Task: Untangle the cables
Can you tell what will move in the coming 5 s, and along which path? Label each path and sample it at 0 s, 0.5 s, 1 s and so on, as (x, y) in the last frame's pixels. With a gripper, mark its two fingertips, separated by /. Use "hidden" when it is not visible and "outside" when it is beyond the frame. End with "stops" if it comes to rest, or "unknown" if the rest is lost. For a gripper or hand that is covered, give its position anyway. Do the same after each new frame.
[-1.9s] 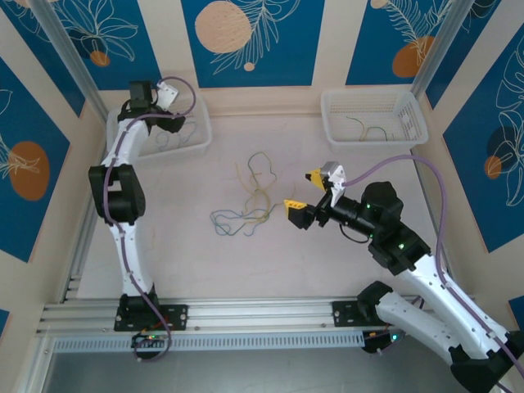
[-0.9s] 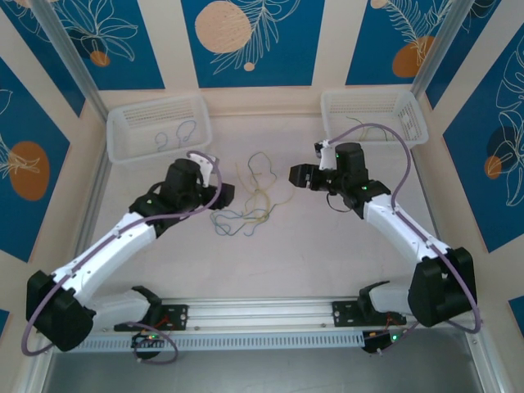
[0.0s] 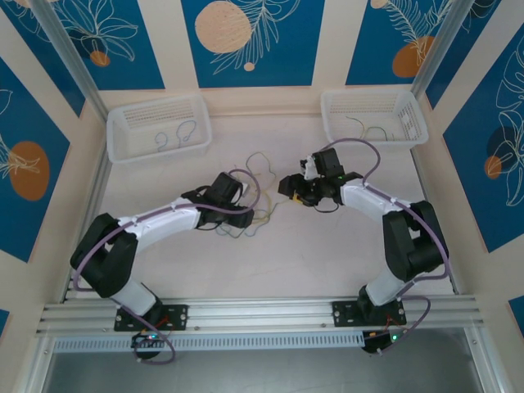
yellow cable: (259, 199) (258, 201) (258, 201) (257, 198) (261, 187) (266, 179) (269, 182) (279, 187) (277, 189) (272, 190) (267, 191)
green and yellow striped cable: (255, 195) (255, 196) (255, 196) (253, 199) (254, 198) (261, 194) (267, 193) (280, 192) (278, 192) (273, 192) (268, 191)
robot's left gripper: (233, 212)/(249, 218) (242, 213)/(246, 215) (243, 212)/(248, 214) (232, 204)/(250, 210) (226, 193)/(246, 199) (241, 192)/(261, 202) (260, 196)/(261, 196) (258, 192)/(258, 192) (251, 188)/(268, 201) (270, 189)/(281, 200) (270, 191)/(279, 200)
robot's right gripper: (279, 191)/(290, 197) (275, 198)/(286, 205) (273, 207)/(279, 211) (275, 206)/(275, 206) (275, 188)/(275, 188) (271, 179)/(271, 179) (267, 178)/(267, 178) (286, 175)/(286, 175) (287, 176)/(287, 176) (266, 177)/(266, 177) (269, 176)/(269, 176)

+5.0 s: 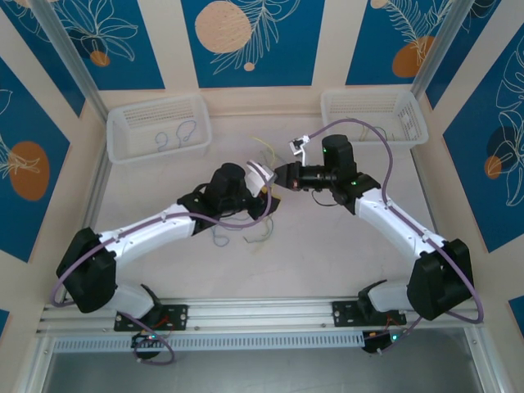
yellow cable: (267, 192) (269, 189) (272, 187) (273, 187) (270, 187) (266, 185) (269, 182) (275, 183) (274, 189) (275, 192) (275, 196)
green and yellow striped cable: (268, 192) (265, 187) (265, 186) (266, 186) (266, 185) (265, 183) (275, 176) (287, 175) (284, 175) (276, 178) (264, 184)
blue cable: (237, 227) (237, 228) (239, 228) (239, 228) (239, 228) (240, 228) (248, 230) (253, 231) stops
robot's left gripper: (271, 191)/(279, 199) (274, 196)/(274, 196) (273, 195)/(274, 197) (273, 194)/(273, 194) (273, 191)/(273, 191) (269, 193)/(269, 193) (260, 188)/(260, 188) (232, 182)/(232, 182) (212, 179)/(212, 179) (223, 186)/(224, 186) (257, 187)/(264, 192)
robot's right gripper: (268, 177)/(268, 177) (272, 174)/(272, 174) (272, 174)/(272, 174) (283, 173)/(292, 176) (271, 184)/(277, 189) (266, 184)/(266, 184) (296, 175)/(296, 175) (327, 177)/(327, 177) (329, 179)/(329, 179) (309, 180)/(309, 180) (284, 180)/(284, 180)

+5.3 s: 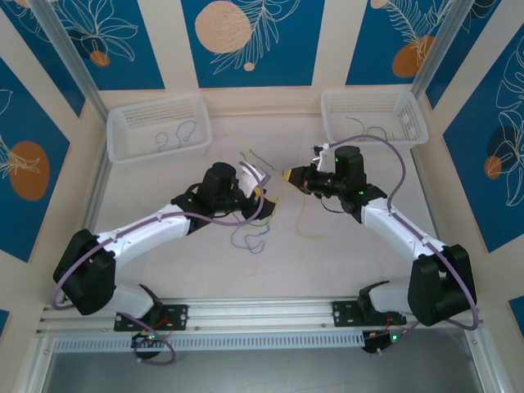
yellow cable: (275, 196) (274, 196) (274, 196) (277, 197) (282, 198) (285, 203) (286, 208) stops
green and yellow striped cable: (264, 183) (264, 184) (265, 181) (272, 178) (279, 180) (280, 184) (277, 188) (273, 191) stops
robot's left gripper: (266, 193)/(276, 204) (276, 202)/(282, 212) (280, 208)/(280, 208) (279, 206)/(280, 207) (273, 197)/(281, 210) (242, 187)/(258, 205) (230, 189)/(243, 202) (278, 197)/(286, 214) (293, 191)/(297, 200) (296, 196)/(296, 196) (296, 196)/(296, 196)
robot's right gripper: (285, 177)/(285, 177) (285, 175)/(285, 175) (286, 175)/(286, 175) (297, 176)/(297, 176) (305, 178)/(305, 178) (308, 176)/(308, 176) (304, 178)/(304, 178) (294, 182)/(294, 182) stops

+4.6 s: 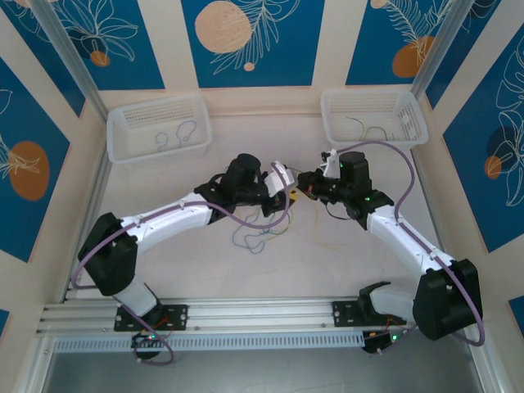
yellow cable: (287, 209) (287, 208) (284, 197) (282, 186) (278, 178) (260, 172) (226, 182) (231, 178) (233, 166) (243, 156) (253, 153)
green and yellow striped cable: (272, 190) (272, 191) (276, 183) (279, 176) (282, 170) (284, 169) (290, 170) (280, 180) (268, 179) stops
robot's left gripper: (295, 194)/(297, 199) (296, 196)/(296, 196) (281, 195)/(281, 196) (254, 186)/(254, 186) (244, 189)/(244, 189) (226, 190)/(226, 190) (206, 185)/(207, 185) (217, 182)/(217, 182) (215, 168)/(215, 168) (186, 131)/(186, 131) (236, 154)/(236, 154)
robot's right gripper: (293, 182)/(293, 182) (293, 181)/(293, 181) (307, 177)/(307, 177) (301, 179)/(301, 179) (306, 185)/(306, 185) (315, 183)/(315, 183) (319, 183)/(319, 183) (304, 181)/(304, 181) (293, 181)/(293, 181) (293, 182)/(293, 182) (295, 180)/(304, 186)

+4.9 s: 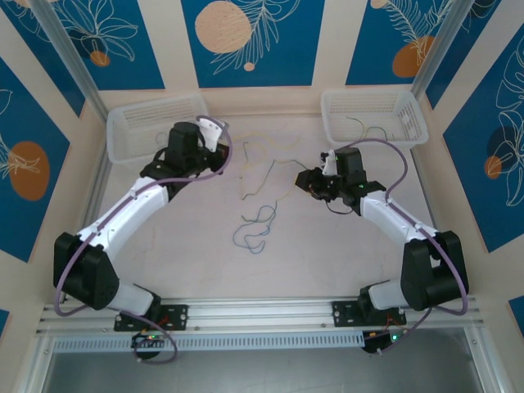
yellow cable: (251, 148) (262, 175) (272, 197) (271, 201) (296, 172) (330, 141) (366, 121) (372, 123) (370, 127) stops
robot's left gripper: (229, 148)/(229, 148) (239, 172)/(239, 172) (256, 191)/(256, 191) (257, 190)/(257, 191) (239, 174)/(255, 200) (260, 176)/(273, 192) (270, 182)/(282, 198) (262, 186)/(274, 200) (257, 192)/(268, 205) (239, 208)/(255, 222) (239, 218)/(253, 231)
robot's right gripper: (295, 181)/(300, 185) (325, 167)/(341, 174) (273, 189)/(285, 178) (268, 198)/(268, 198) (281, 176)/(281, 176) (343, 118)/(343, 118) (381, 93)/(381, 93) (378, 95)/(393, 116) (341, 106)/(361, 120) (291, 172)/(308, 179) (263, 184)/(278, 188)

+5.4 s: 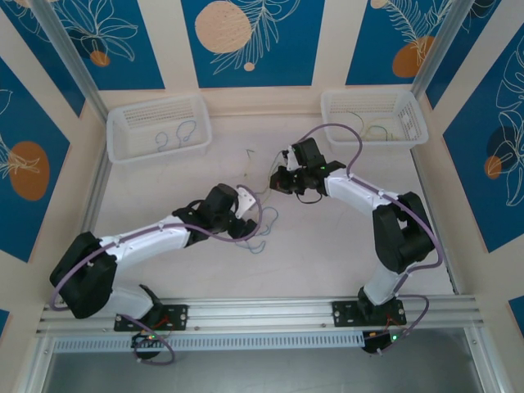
green and yellow striped cable: (273, 170) (280, 160) (294, 148) (343, 102) (379, 90) (380, 100) (380, 111) (374, 113) (365, 111) (365, 117) (364, 123)
robot's left gripper: (242, 212)/(256, 225) (244, 204)/(258, 217) (246, 200)/(260, 213) (249, 195)/(263, 208) (248, 191)/(262, 205) (247, 191)/(262, 204) (247, 191)/(262, 204) (247, 191)/(262, 204) (247, 190)/(262, 204) (247, 190)/(262, 204) (238, 196)/(254, 209)
robot's right gripper: (271, 185)/(271, 185) (280, 165)/(280, 165) (296, 151)/(296, 151) (340, 112)/(340, 112) (381, 91)/(381, 91) (383, 92)/(383, 92) (381, 103)/(381, 103) (374, 104)/(374, 104) (360, 95)/(360, 95) (361, 109)/(367, 115) (368, 115)/(383, 125)

